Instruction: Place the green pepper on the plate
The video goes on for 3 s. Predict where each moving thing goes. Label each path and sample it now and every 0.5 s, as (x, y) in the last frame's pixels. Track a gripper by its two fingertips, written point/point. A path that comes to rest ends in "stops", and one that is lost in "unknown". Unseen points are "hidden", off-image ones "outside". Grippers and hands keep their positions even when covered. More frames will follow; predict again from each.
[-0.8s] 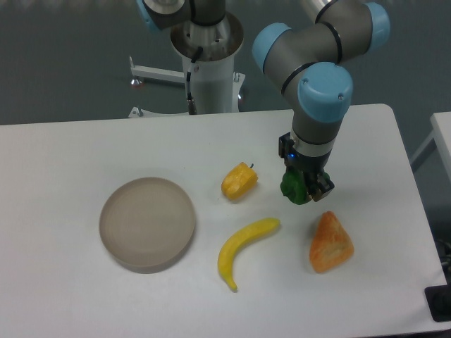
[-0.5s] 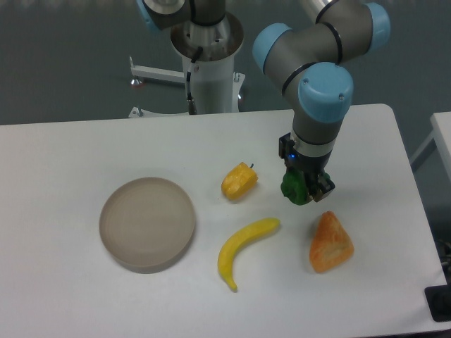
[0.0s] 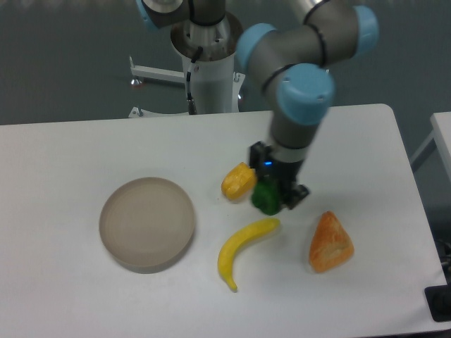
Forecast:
green pepper: (268, 195) (200, 199) (160, 206) (155, 214) stops
robot gripper: (290, 206)/(259, 182) (216, 211)/(187, 191) (172, 220)/(144, 201) (180, 229)/(148, 207) (238, 218)/(201, 191) (279, 201)/(249, 171) (293, 193)/(268, 161)

